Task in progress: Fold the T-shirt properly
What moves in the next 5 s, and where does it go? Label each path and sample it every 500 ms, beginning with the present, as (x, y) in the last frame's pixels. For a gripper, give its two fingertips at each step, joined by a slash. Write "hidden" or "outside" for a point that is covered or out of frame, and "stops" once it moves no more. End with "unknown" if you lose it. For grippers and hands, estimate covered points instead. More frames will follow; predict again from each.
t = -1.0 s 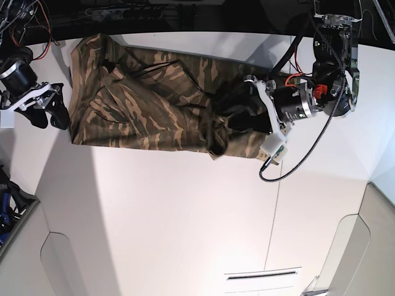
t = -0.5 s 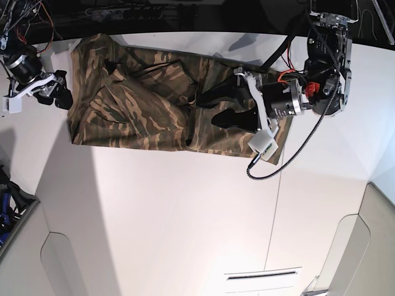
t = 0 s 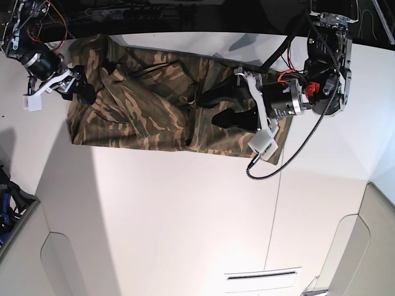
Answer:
camouflage T-shirt: (168, 102) (166, 102) (164, 102) (152, 108) (123, 120) (114, 129) (134, 131) (144, 131) (145, 131) stops
robot's left gripper: (214, 122)/(199, 102) (215, 122)/(200, 101) (215, 122)/(200, 102) (233, 135)/(219, 116) (247, 127)/(231, 110) (237, 108)/(221, 95) (212, 88)/(197, 75) (209, 86)/(195, 73) (224, 94)/(222, 92) (189, 88)/(189, 87) (140, 62)/(140, 61)
robot's right gripper: (93, 100)/(79, 97) (119, 97)/(104, 96) (112, 94)/(111, 94) (75, 102)/(74, 102) (30, 128)/(29, 128) (54, 170)/(53, 171) (136, 134)/(130, 141) (195, 106)/(186, 129) (167, 163)/(167, 163) (111, 206)/(111, 206) (134, 186)/(134, 186)

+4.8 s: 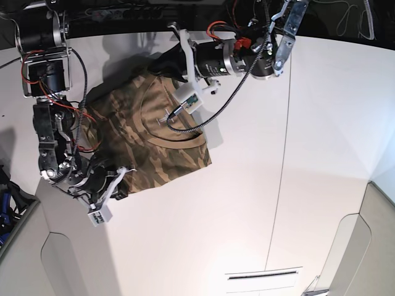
camouflage T-shirt: (146, 131) (149, 126) (167, 129) (191, 121) (219, 118) (225, 118) stops
robot's left gripper: (150, 69)/(149, 68) (147, 72)/(147, 71) (198, 112)/(197, 111) (234, 136)/(233, 136) (244, 149)/(243, 148) (260, 161)/(260, 161) (263, 162)/(262, 161) (297, 161)/(297, 161) (329, 94)/(329, 94) (338, 24)/(337, 23) outside
robot's right gripper: (122, 196)/(121, 196) (132, 181)/(132, 181) (128, 169)/(128, 169) (148, 130)/(148, 130) (190, 115)/(190, 115) (192, 110)/(192, 110) (192, 106)/(192, 106) (147, 126)/(147, 126) (98, 99)/(98, 99) (91, 9)/(91, 9) outside

